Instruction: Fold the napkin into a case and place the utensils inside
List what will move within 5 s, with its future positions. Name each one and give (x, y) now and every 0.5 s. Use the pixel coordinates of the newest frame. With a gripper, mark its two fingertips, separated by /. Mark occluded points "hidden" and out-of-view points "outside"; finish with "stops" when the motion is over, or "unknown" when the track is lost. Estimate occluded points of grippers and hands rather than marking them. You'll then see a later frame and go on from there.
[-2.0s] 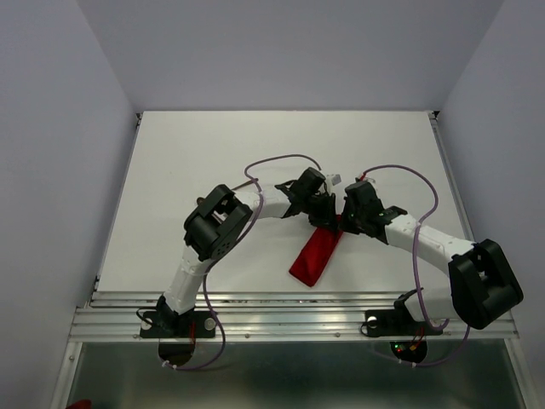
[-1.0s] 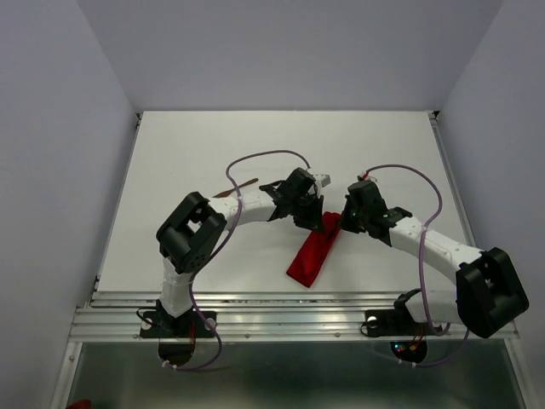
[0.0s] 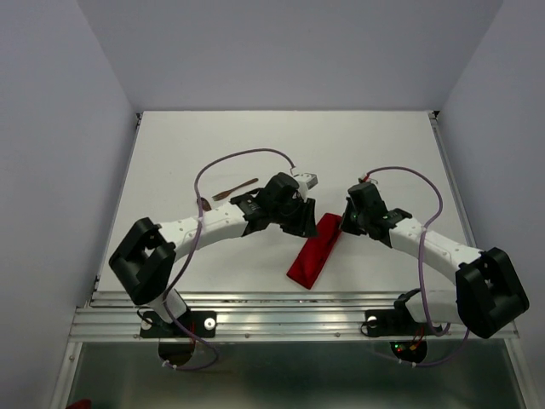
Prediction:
robot's left gripper: (310, 233)/(317, 235) (282, 270)/(293, 271) (291, 275)/(299, 275) (291, 277)/(300, 276) (290, 277)/(293, 276) (288, 273)/(288, 273) (282, 266)/(297, 267) (298, 230)/(312, 233) (309, 229)/(323, 239) (324, 226)/(333, 234) (332, 232)/(332, 232)

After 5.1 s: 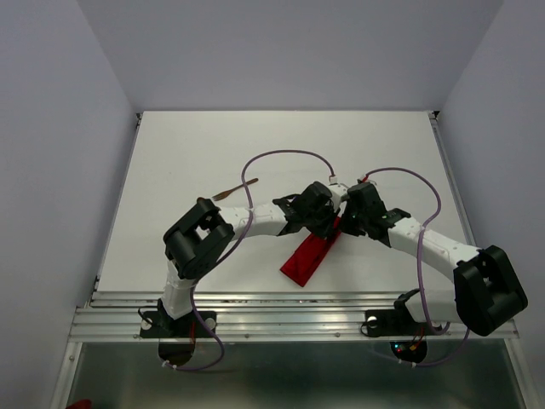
robot's left gripper: (332, 232)/(332, 232) (332, 230)/(332, 230) (330, 229)/(334, 231) (325, 230)/(328, 232) (324, 230)/(324, 230) (321, 231)/(321, 231) (314, 228)/(323, 233) (315, 223)/(325, 231) (323, 225)/(331, 233) (328, 231)/(328, 231) (329, 230)/(329, 230)

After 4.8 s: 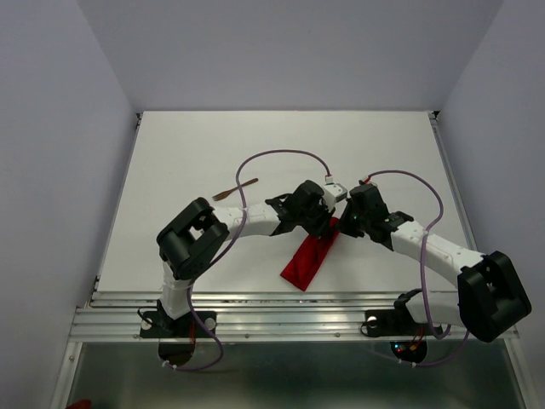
robot's left gripper: (329, 231)/(329, 231) (328, 227)/(328, 227) (329, 228)/(329, 228) (328, 227)/(330, 227) (322, 227)/(336, 232) (317, 228)/(331, 234) (317, 231)/(329, 236) (318, 242)/(327, 247) (321, 248)/(328, 251) (326, 249)/(326, 249) (325, 243)/(329, 245)
robot's right gripper: (335, 226)/(335, 226) (335, 227)/(335, 227) (336, 226)/(336, 226) (336, 227)/(336, 227) (337, 228)/(337, 228) (337, 228)/(337, 228) (337, 228)/(337, 228) (337, 228)/(337, 228) (337, 229)/(337, 229) (341, 227)/(351, 231) (354, 233)/(357, 235)

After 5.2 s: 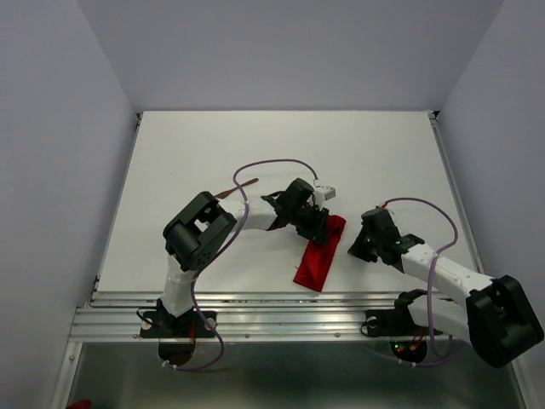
red folded napkin: (320, 253) (315, 243) (311, 237) (312, 237) (312, 237) (313, 238) (315, 239) stops
robot's left gripper: (324, 240)/(328, 242) (324, 234)/(328, 236) (317, 229)/(325, 235) (320, 225)/(329, 234) (321, 223)/(331, 235) (329, 228)/(337, 236) (337, 233)/(337, 233) (339, 230)/(339, 230) stops
robot's right gripper: (349, 251)/(349, 251) (307, 256)/(307, 256) (343, 249)/(344, 250) (365, 237)/(366, 238) (356, 236)/(358, 238) (356, 235)/(358, 236) (359, 240)/(359, 241) (357, 243)/(357, 244) (359, 232)/(362, 234) (349, 231)/(355, 233) (355, 233)/(355, 233)

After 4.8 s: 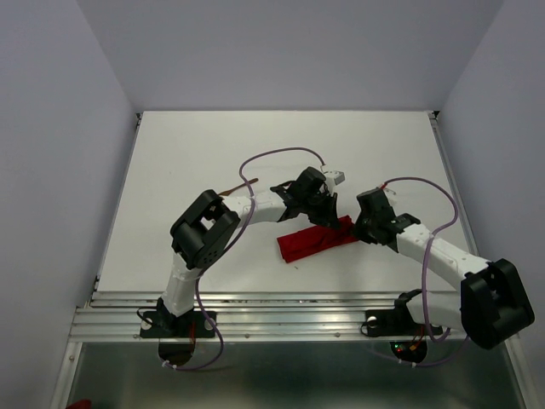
robot's left gripper: (339, 228)/(339, 228) (338, 229)/(339, 230) (327, 221)/(337, 225) (339, 222)/(339, 222) (344, 226)/(344, 226) (346, 233)/(346, 233) (347, 237)/(347, 237) (350, 231)/(350, 231) (350, 230)/(350, 230) (354, 232)/(354, 232) (349, 237)/(349, 237)

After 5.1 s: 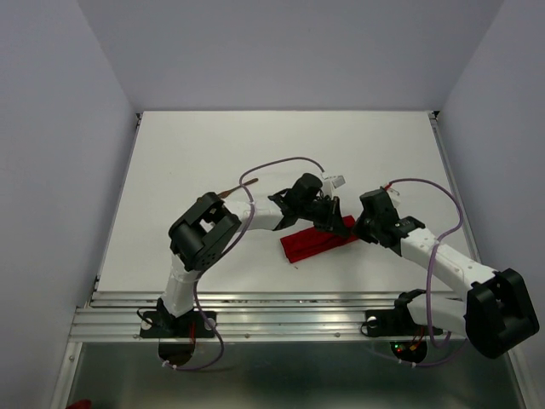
red folded napkin: (320, 239) (320, 239) (320, 240) (321, 241) (320, 241) (319, 241) (320, 244) (325, 251) (330, 260) (330, 257) (330, 253)
robot's left gripper: (349, 235)/(349, 235) (347, 224)/(347, 224) (354, 221)/(354, 221) (352, 235)/(352, 235) (349, 236)/(349, 236) (346, 225)/(346, 225) (346, 234)/(346, 234) (349, 242)/(349, 242) (349, 242)/(349, 242) (348, 235)/(348, 235) (322, 238)/(322, 238)

